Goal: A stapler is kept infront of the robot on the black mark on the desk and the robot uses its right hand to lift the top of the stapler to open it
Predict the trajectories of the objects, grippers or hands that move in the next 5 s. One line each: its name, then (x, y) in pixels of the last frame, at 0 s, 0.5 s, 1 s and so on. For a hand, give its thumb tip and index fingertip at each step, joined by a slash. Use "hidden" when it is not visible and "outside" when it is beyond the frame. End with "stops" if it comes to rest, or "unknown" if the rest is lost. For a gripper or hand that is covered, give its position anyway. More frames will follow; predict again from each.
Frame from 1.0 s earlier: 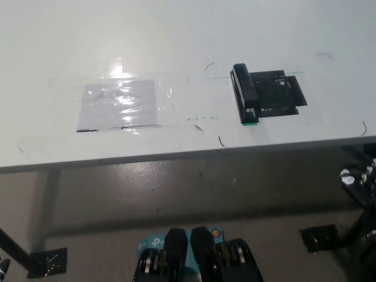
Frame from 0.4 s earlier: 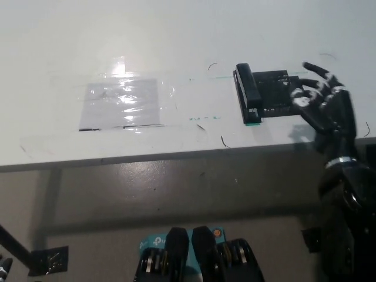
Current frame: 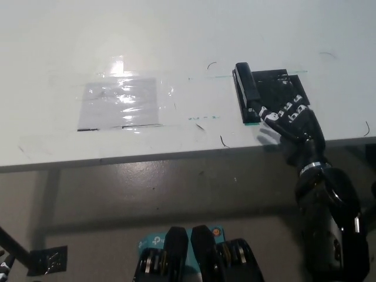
black stapler: (246, 93) (246, 93) (246, 93) (246, 93) (245, 93) (243, 91) (242, 86) (240, 75) (238, 68) (237, 67) (243, 81)
right robot hand: (253, 104)/(291, 89) (255, 107)/(284, 112) (251, 106)/(273, 116) (246, 98)/(265, 111) (245, 90)/(265, 105) (246, 78)/(265, 92) (241, 50)/(260, 59) (237, 32)/(256, 36) (236, 13)/(252, 12) (232, 9)/(247, 8) (252, 50)/(273, 55)
left robot hand: (12, 255)/(3, 251) (12, 254)/(3, 249) (11, 253)/(2, 248) (11, 255)/(2, 251) (11, 261)/(2, 258) (12, 268)/(1, 264) (12, 272)/(2, 269) (13, 277)/(4, 276) stops

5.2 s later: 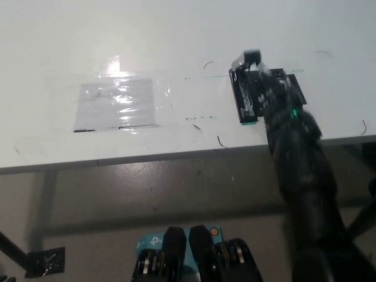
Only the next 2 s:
right robot hand: (260, 66)/(283, 74) (262, 91)/(290, 94) (299, 108)/(321, 104) (357, 156)/(370, 145) (360, 197)/(375, 185)
left robot hand: (13, 278)/(5, 276) (13, 277)/(4, 275) (10, 274)/(2, 273) (6, 270)/(0, 272) (7, 269)/(0, 268)

